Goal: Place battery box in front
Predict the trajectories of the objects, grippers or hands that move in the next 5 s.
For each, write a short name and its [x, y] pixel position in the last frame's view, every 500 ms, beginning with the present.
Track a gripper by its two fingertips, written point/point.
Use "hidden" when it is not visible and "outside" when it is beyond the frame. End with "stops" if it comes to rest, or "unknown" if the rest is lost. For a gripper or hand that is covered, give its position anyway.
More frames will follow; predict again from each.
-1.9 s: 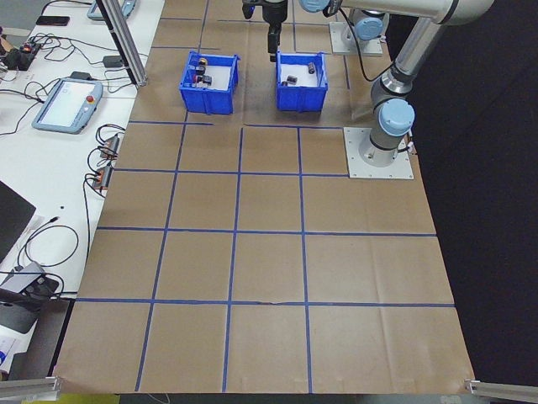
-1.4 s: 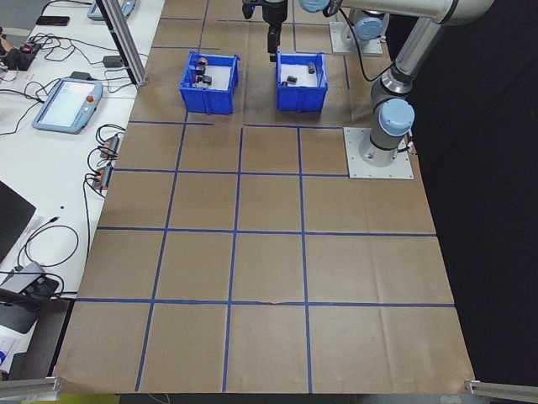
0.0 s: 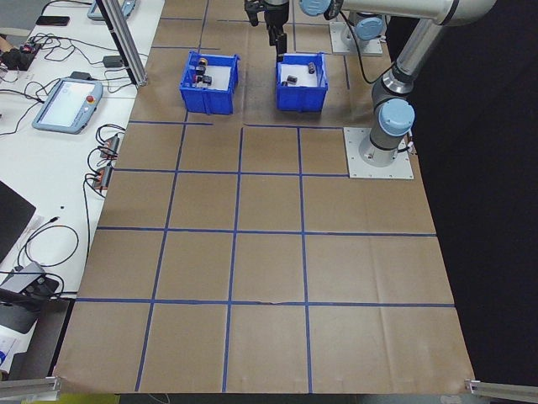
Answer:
blue bin with coloured buttons: [209, 82] [209, 82] [209, 82] [209, 82] [209, 82] [208, 82] [207, 82] [206, 78] [205, 65] [207, 45] [209, 24]
blue bin with black batteries: [301, 82] [301, 82] [301, 82] [301, 82] [301, 82] [301, 82] [301, 82] [300, 80] [296, 77] [284, 81] [272, 85]
left gripper: outside outside [215, 19]/[235, 24] [215, 42]/[236, 45] [214, 64]/[237, 66] [219, 70]/[236, 71] [224, 71]/[234, 72] [226, 68]/[232, 69] [224, 58]/[230, 59] outside outside
right gripper: [274, 50]/[280, 61] [290, 50]/[307, 57] [302, 52]/[326, 57] [307, 60]/[330, 63] [311, 67]/[334, 69] [314, 71]/[331, 72] [317, 74]/[327, 74] [319, 74]/[324, 74] [315, 71]/[321, 71] [305, 74]/[310, 74] [294, 77]/[300, 77]

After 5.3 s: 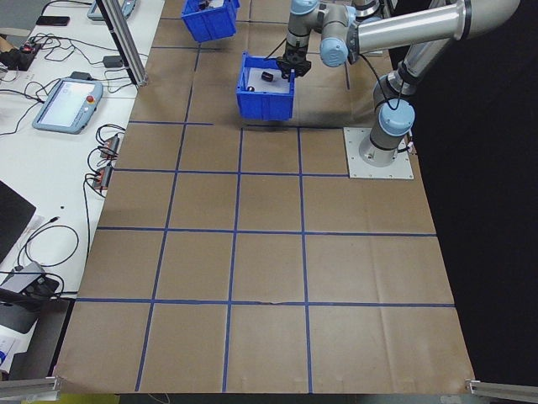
blue bin with coloured buttons: [210, 13] hidden hidden hidden hidden hidden [252, 3] [258, 19] [264, 34] [269, 46] [272, 55]
blue bin with black batteries: [266, 87] [216, 74] [196, 70] [195, 71] [196, 72] stops
left gripper: outside outside outside outside outside outside outside outside [285, 25]/[290, 25] [289, 33]/[294, 33] [292, 43]/[298, 43]
right gripper: [288, 78]/[294, 78] [240, 66]/[245, 66] [220, 61]/[225, 62] [218, 61]/[223, 62] [214, 59]/[225, 61] [211, 57]/[227, 60] [211, 54]/[231, 58] [232, 49]/[244, 56] [252, 44]/[257, 53] [273, 47]/[274, 56] [288, 54]/[288, 62]

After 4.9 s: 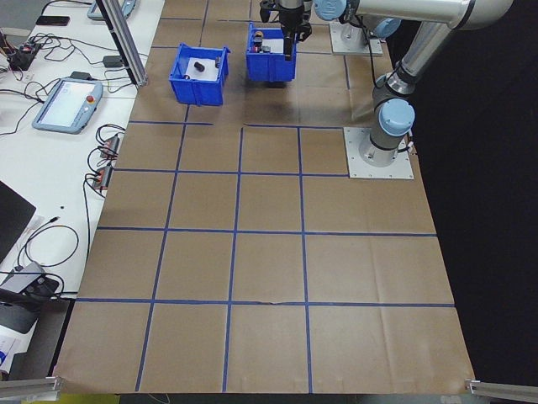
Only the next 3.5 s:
blue bin with coloured buttons: [272, 53] [273, 60] [275, 66] stops
left gripper: [293, 41]/[298, 41] [291, 47]/[300, 47] [290, 52]/[303, 52] [282, 32]/[302, 33] outside outside outside outside
right gripper: [288, 52]/[288, 61] [287, 58]/[286, 67] [285, 64]/[284, 73] [283, 59]/[283, 67] stops

